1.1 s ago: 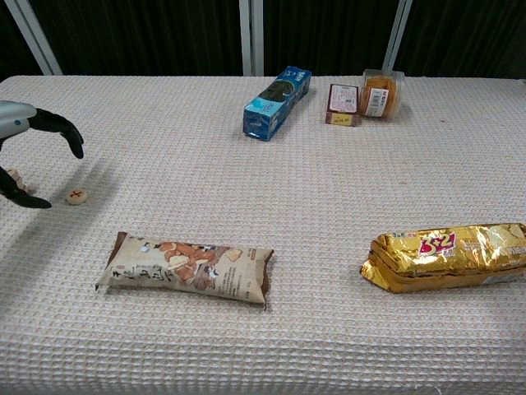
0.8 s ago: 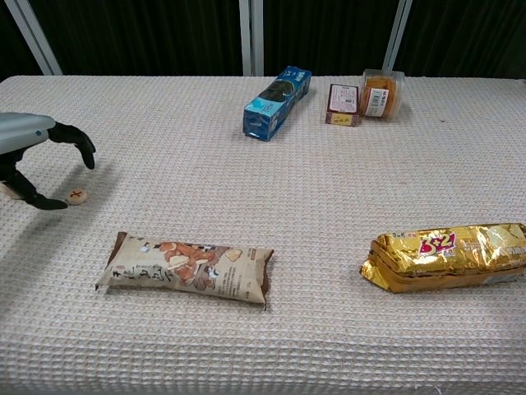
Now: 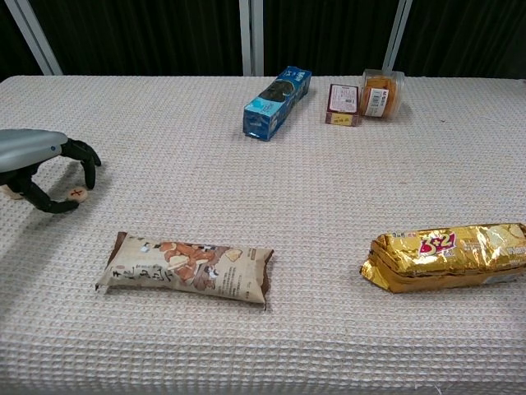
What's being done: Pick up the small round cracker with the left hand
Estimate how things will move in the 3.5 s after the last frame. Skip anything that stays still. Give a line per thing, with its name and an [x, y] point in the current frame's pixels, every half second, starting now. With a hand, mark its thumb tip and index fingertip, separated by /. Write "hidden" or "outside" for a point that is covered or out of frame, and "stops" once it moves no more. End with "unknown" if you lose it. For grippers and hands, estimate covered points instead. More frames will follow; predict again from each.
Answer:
small round wooden piece with red X: [77, 195] [66, 178] [0, 150] [3, 164] [6, 167] stops
left robot hand: [78, 204]/[90, 188] [66, 187]/[76, 174] [0, 159]/[4, 146] [4, 172]/[14, 159] [7, 176]/[17, 163] [6, 179]/[16, 165] [1, 176]/[16, 156] outside

